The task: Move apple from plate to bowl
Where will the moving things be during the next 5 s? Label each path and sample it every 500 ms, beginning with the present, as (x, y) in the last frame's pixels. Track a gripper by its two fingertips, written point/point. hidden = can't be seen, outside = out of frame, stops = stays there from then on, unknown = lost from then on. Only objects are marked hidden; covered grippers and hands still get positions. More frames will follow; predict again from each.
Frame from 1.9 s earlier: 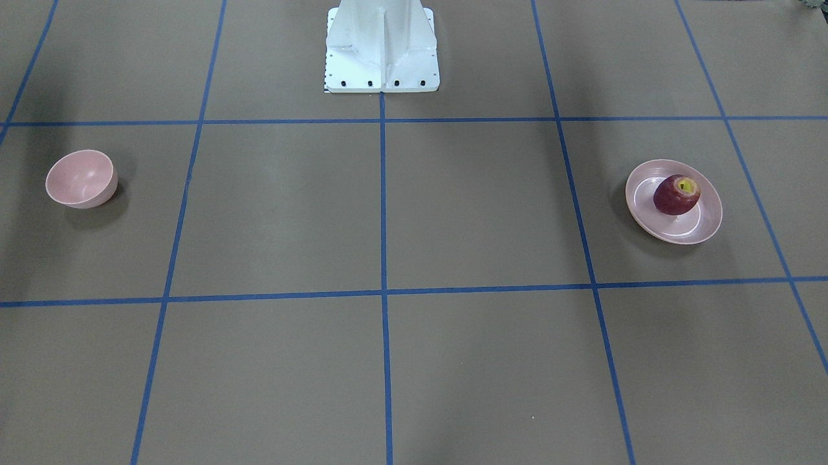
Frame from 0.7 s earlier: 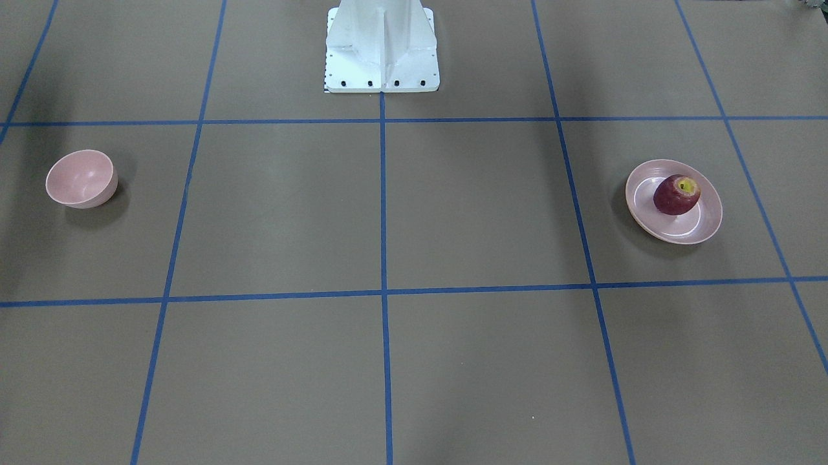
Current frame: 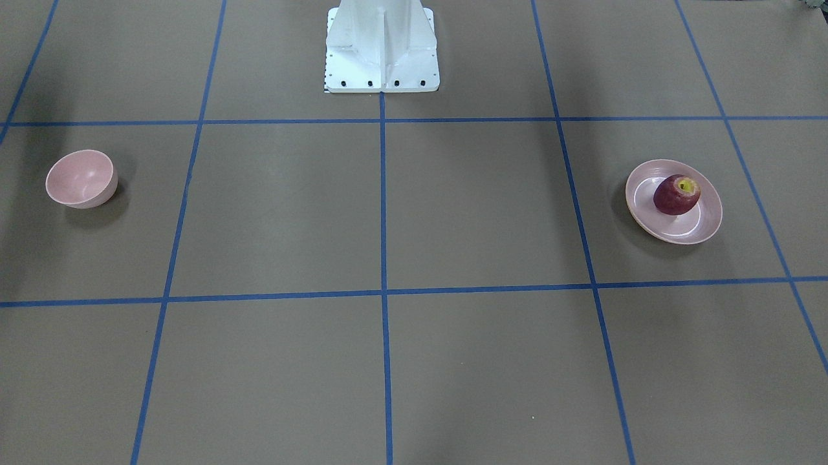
small pink bowl: (81, 178) (81, 178) (81, 178) (82, 178) (83, 178) (85, 178) (112, 182) (194, 195) (269, 208) (311, 224) (352, 240)
robot's left gripper: outside outside outside outside outside outside outside outside outside outside outside/(811, 139)
robot's right gripper: outside outside outside (46, 181)/outside (76, 178)/(30, 186) (73, 185)/(48, 189) (71, 183)/(69, 184) (139, 192)/(138, 193) (253, 214)/(251, 214) (321, 244)/(319, 244) (353, 252)/(351, 252)

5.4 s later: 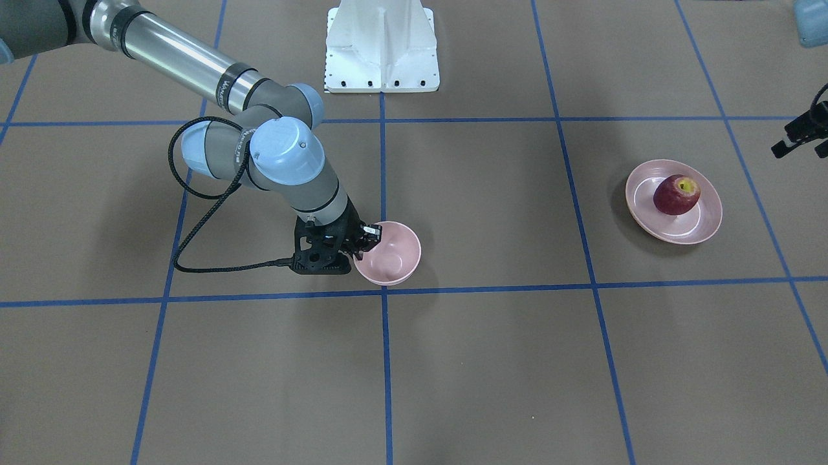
red apple: (677, 195) (677, 195) (677, 195) (676, 195) (676, 195) (674, 194) (666, 188) (657, 182) (557, 192) (457, 203) (417, 228)
robot's left gripper: (818, 154)/(778, 153) (775, 167)/(732, 170) (730, 181)/(687, 185) (708, 187)/(667, 191) (702, 191)/(662, 195) (696, 194)/(656, 199) (690, 195)/(657, 200) (676, 183)/(644, 185) (603, 177)/(567, 182) (480, 196)/(440, 204) (410, 237)/(369, 246)
robot's right gripper: (359, 255)/(357, 255) (372, 248)/(343, 249) (305, 232)/(259, 232) (282, 228)/(236, 227) (230, 223)/(186, 220) (111, 206)/(63, 207) (56, 194)/(9, 197) (43, 192)/outside (7, 187)/outside outside outside

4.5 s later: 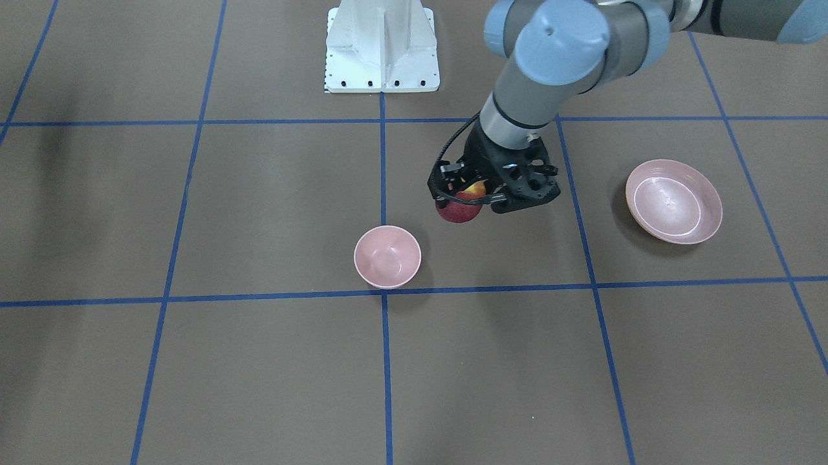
red apple: (459, 201) (420, 227) (384, 250) stops
robot's left gripper: (486, 193)/(447, 201) (412, 235)/(371, 244) (403, 246)/(365, 254) (405, 247)/(365, 256) (432, 234)/(383, 242) (570, 193)/(519, 193) (747, 180)/(692, 173) outside/(810, 150) outside/(827, 153) outside/(827, 153) outside/(822, 148)

